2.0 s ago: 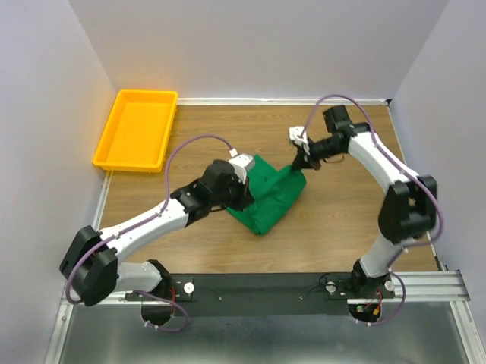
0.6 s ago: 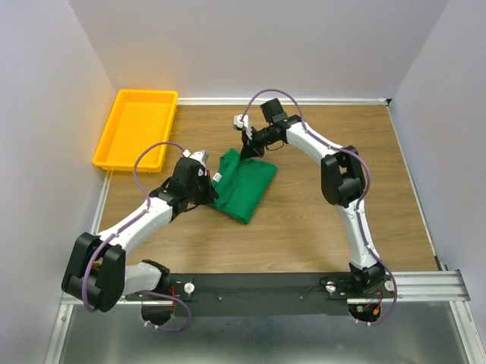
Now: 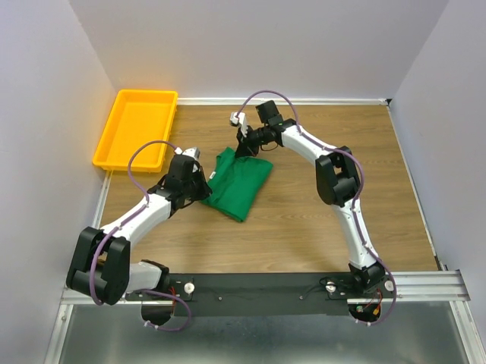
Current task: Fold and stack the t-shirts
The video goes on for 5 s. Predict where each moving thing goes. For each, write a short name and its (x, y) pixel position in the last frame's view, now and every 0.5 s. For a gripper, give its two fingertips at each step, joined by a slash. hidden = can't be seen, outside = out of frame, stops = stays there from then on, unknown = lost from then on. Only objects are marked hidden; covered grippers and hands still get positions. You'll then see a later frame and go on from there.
green t-shirt: (238, 184) (235, 184) (233, 184) (232, 184) (232, 184) (232, 184) (231, 183) (227, 183) (243, 176) (324, 147) (347, 140)
robot's left gripper: (210, 191)/(210, 191) (209, 189)/(209, 189) (208, 190)/(208, 190) (178, 185)/(197, 176) (215, 177)/(215, 177) (235, 161)/(235, 161) (218, 161)/(218, 161) (213, 158)/(213, 157) (200, 151)/(201, 151) (205, 174)/(206, 173) (208, 174)/(209, 174)
robot's right gripper: (236, 155)/(236, 155) (234, 154)/(234, 154) (233, 155)/(233, 154) (235, 137)/(245, 128) (262, 168)/(271, 168) (257, 171)/(266, 178) (253, 169)/(262, 178) (251, 167)/(259, 175) (253, 172)/(253, 172) (346, 153)/(346, 153) (369, 143)/(380, 150)

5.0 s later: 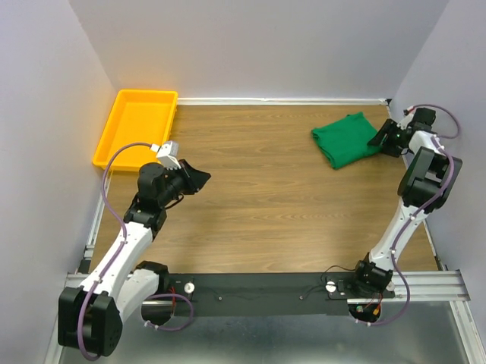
green t-shirt: (347, 140) (348, 140) (349, 140) (349, 140) (349, 140) (349, 140) (349, 140) (349, 139) (349, 139) (352, 136) (356, 134)
robot's left gripper: (208, 174)/(209, 174) (206, 168)/(207, 168) (205, 169)/(206, 169) (205, 171)/(206, 171) (205, 172)/(206, 172) (205, 169)/(206, 169) (185, 157)/(205, 155) (151, 152)/(172, 146) (170, 160)/(189, 162) (175, 164)/(193, 165) (176, 164)/(193, 164)
robot's right gripper: (368, 144)/(380, 152) (365, 152)/(367, 152) (332, 153)/(333, 153) (329, 150)/(329, 150) (318, 130)/(318, 131) (312, 133)/(313, 134) (323, 113)/(337, 113) (365, 155)/(388, 155) (336, 152)/(344, 152) (335, 143)/(337, 144) (340, 134)/(343, 134)

